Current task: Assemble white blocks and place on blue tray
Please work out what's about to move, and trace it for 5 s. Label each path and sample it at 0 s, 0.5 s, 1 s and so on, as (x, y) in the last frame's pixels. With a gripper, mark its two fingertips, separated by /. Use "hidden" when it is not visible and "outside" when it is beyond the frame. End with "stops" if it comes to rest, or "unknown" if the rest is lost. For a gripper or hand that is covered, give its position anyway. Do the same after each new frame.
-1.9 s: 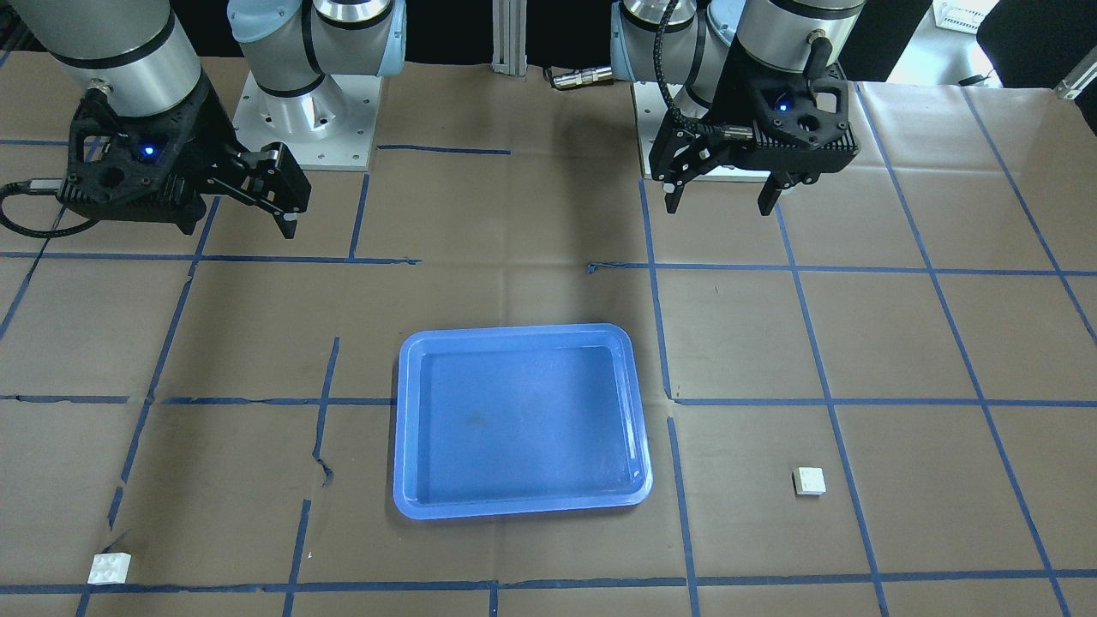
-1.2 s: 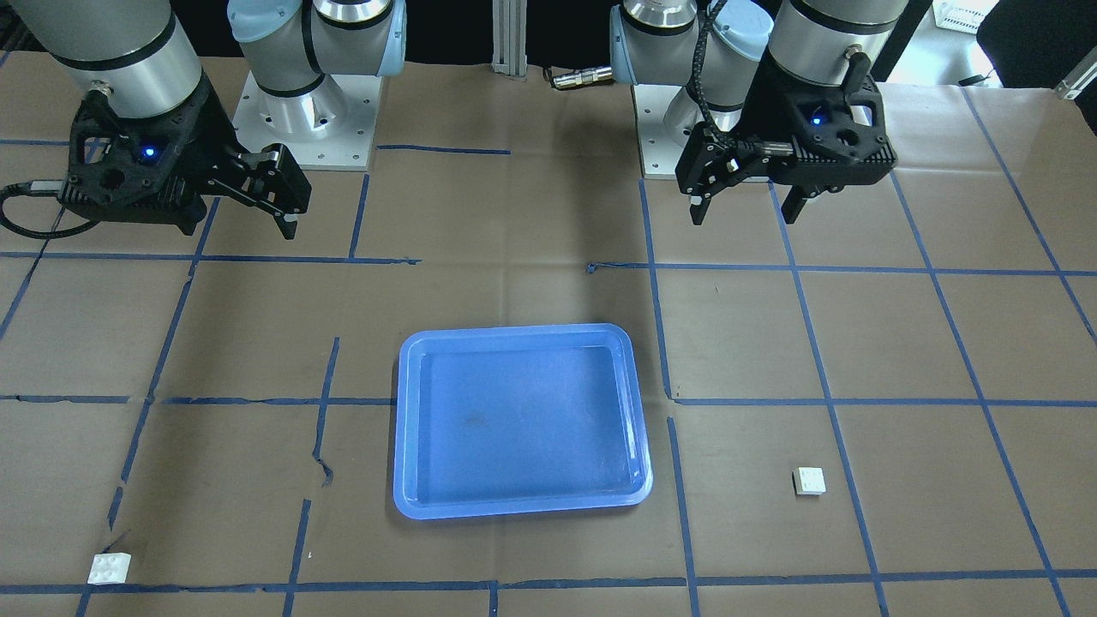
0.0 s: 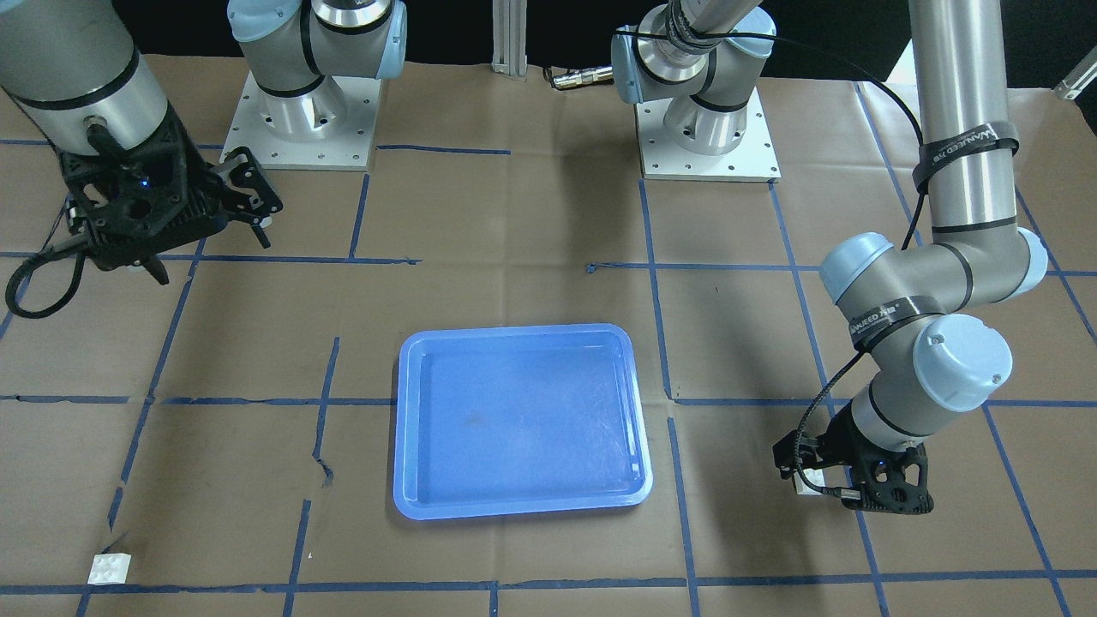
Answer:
small white block: (809, 482) (812, 485) (783, 487) (753, 490) hidden hidden hidden hidden (533, 410) stops
small white block: (110, 567) (110, 567) (110, 567) (110, 567) (110, 567) (110, 567) (110, 563) (111, 558) (101, 559) (117, 521) (149, 461)
robot's left gripper: (849, 475)/(785, 470) (836, 488)/(781, 483) (823, 492)/(799, 490) (779, 498)/(753, 489) (609, 467)/(594, 446) (530, 425)/(526, 403) (524, 418)/(523, 396) (526, 424)/(524, 389) (542, 402)/(534, 340) (631, 281)/(600, 217) (699, 198)/(638, 148)
robot's right gripper: (262, 244)/(169, 276) (177, 294)/(100, 357) (60, 394)/(11, 483) outside (46, 512)/(16, 597) (91, 525)/(69, 603) (115, 518)/(97, 591) (119, 531)/(107, 579) (108, 547)/(100, 577) (96, 525)/(87, 556) (153, 450)/(148, 481)

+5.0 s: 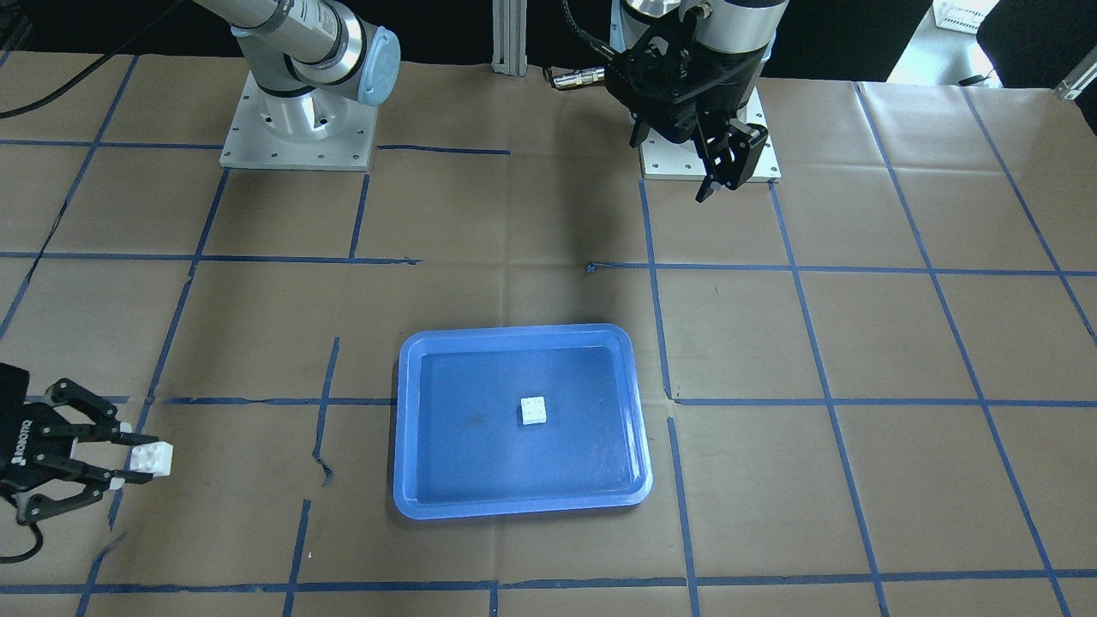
small white block: (151, 458) (272, 432) (394, 407) (465, 401) (495, 408) (503, 409) (511, 409) stops
robot's left gripper: (703, 197)/(640, 149) (778, 200)/(692, 189) (799, 215)/(711, 212) (790, 215)/(703, 211) stops
robot's right gripper: (160, 444)/(155, 475) (281, 391)/(278, 420) (406, 385)/(404, 411) (475, 390)/(474, 413) (498, 398)/(496, 420) (504, 401)/(503, 423) (511, 400)/(509, 422) stops

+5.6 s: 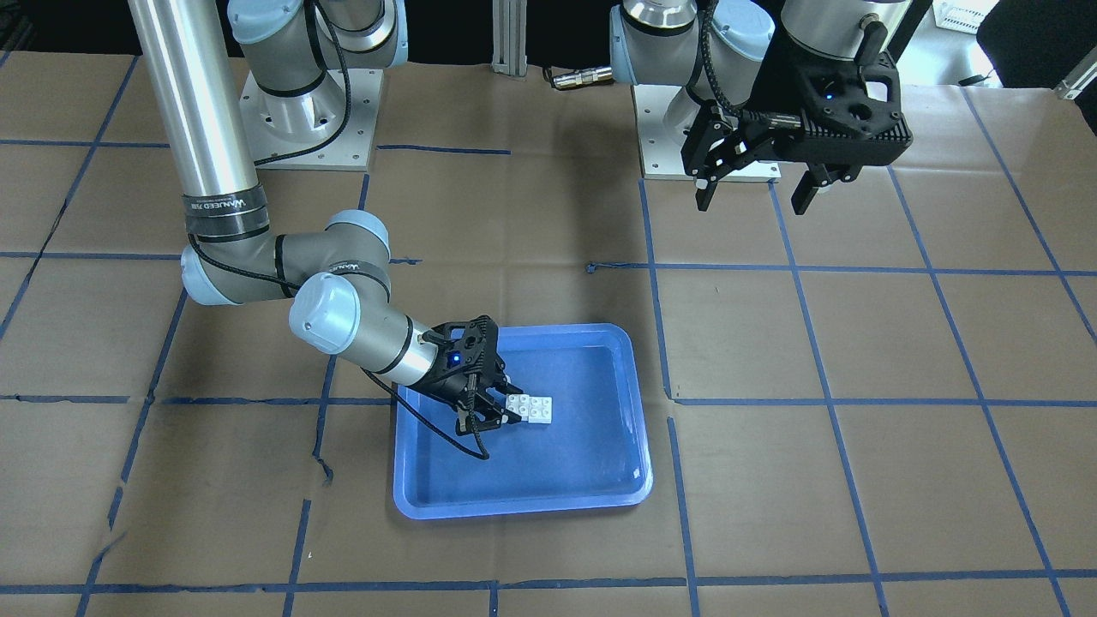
robot's right gripper: (518, 397)/(517, 418) (519, 398)/(518, 419) (519, 398)/(517, 421) (519, 395)/(516, 423) (519, 394)/(515, 429) (497, 394)/(484, 456) (413, 375)/(383, 444) (326, 331)/(261, 389) (285, 286)/(197, 301) (291, 242)/(200, 233) (296, 240)/(205, 230)

